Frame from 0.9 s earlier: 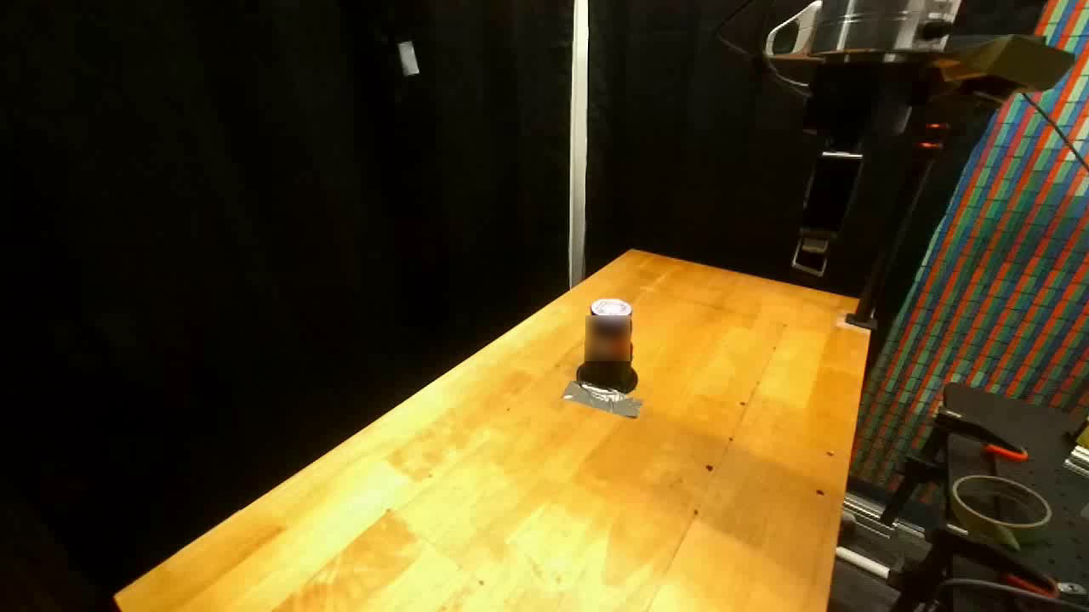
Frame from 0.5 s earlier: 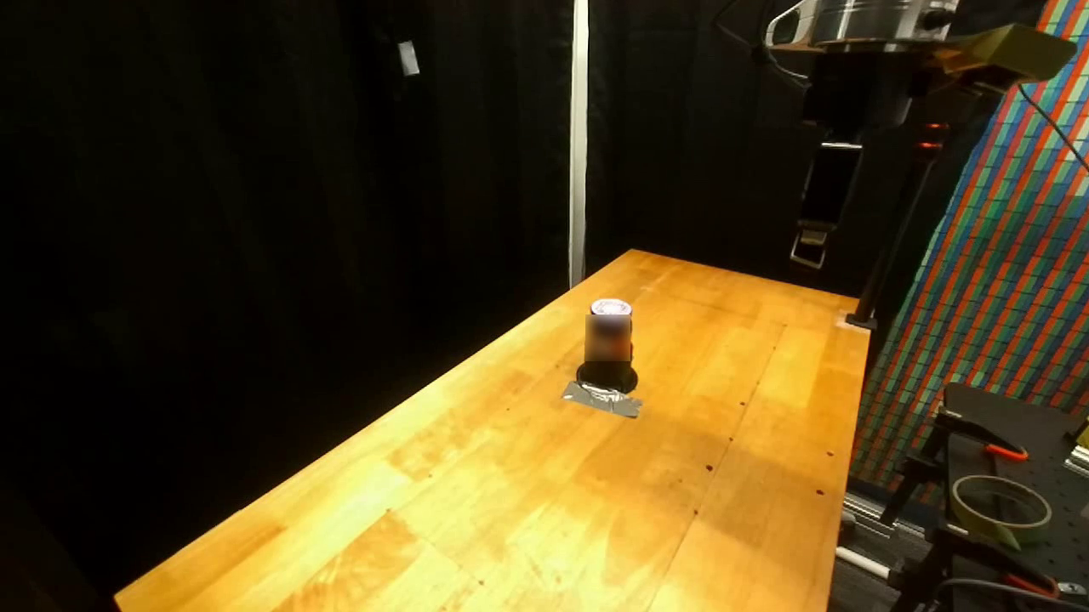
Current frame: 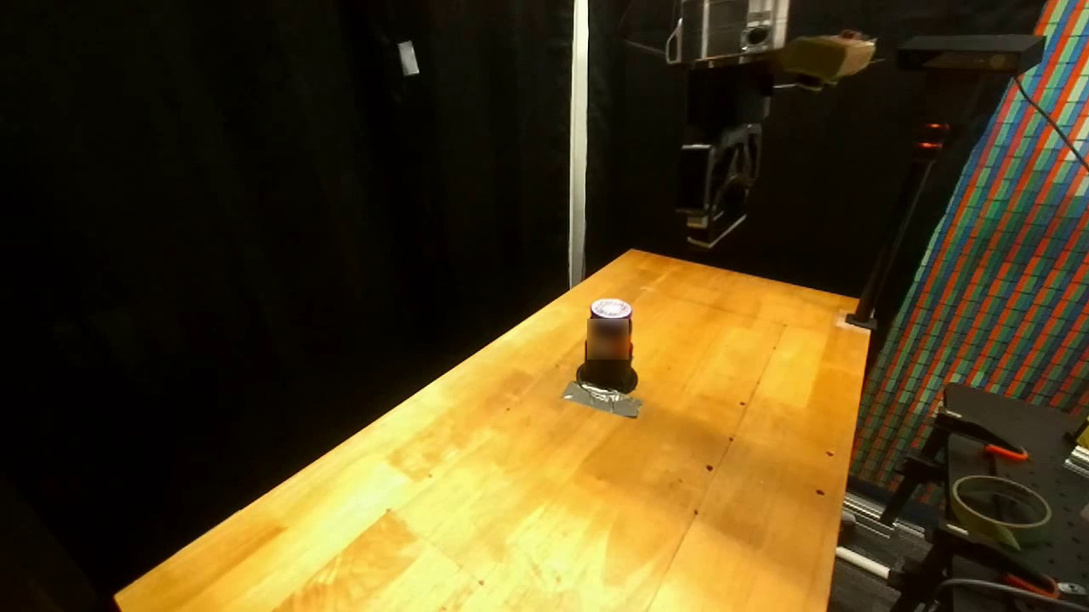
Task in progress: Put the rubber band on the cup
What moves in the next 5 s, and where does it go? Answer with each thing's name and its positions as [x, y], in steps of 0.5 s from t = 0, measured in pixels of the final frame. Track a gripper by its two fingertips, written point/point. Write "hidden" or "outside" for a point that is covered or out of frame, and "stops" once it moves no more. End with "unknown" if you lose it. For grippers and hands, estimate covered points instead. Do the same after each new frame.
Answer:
thin rubber band: [718, 231] [659, 260] [600, 289] [596, 300] [601, 308] [599, 309] [596, 307] [597, 309] [603, 314] [608, 318] [616, 322]
gripper: [734, 221]/[705, 245] [650, 247]/[611, 265] [615, 285]/[578, 302] [617, 300]/[580, 315] [626, 309]/[590, 325] [625, 312]/[588, 327] [620, 308]/[580, 323] [617, 309]/[577, 325] [630, 318]/[591, 336] stops

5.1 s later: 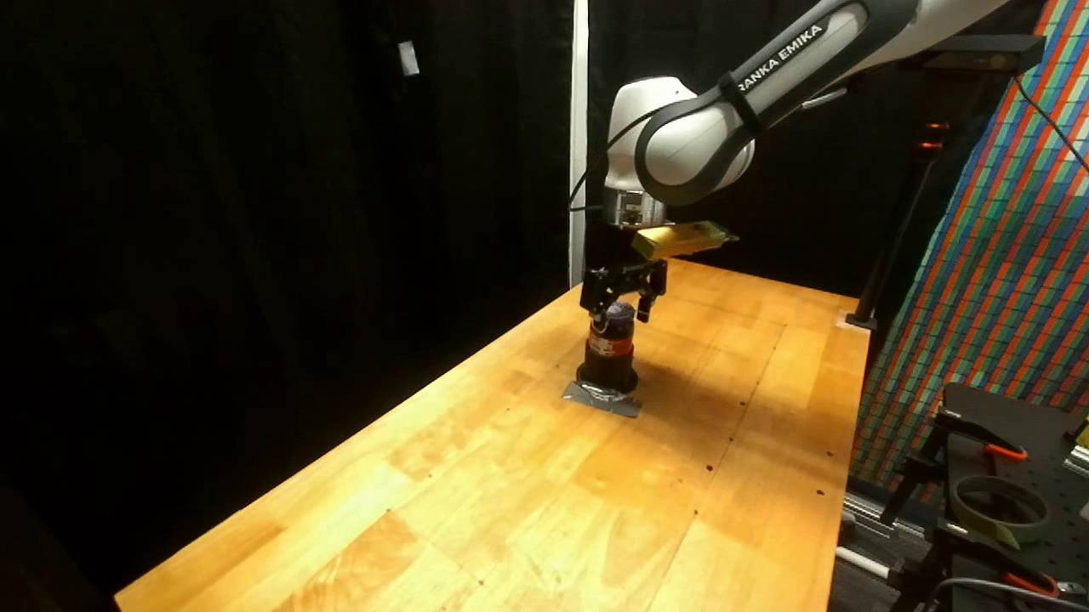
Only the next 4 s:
gripper: [640, 320]/[599, 332] [653, 332]/[613, 346] [644, 345]/[623, 350] [635, 338]/[633, 338] [635, 318]/[631, 318] [620, 321]/[616, 321] [617, 315]/[613, 315] [626, 327]/[609, 329] [674, 325]/[633, 336]

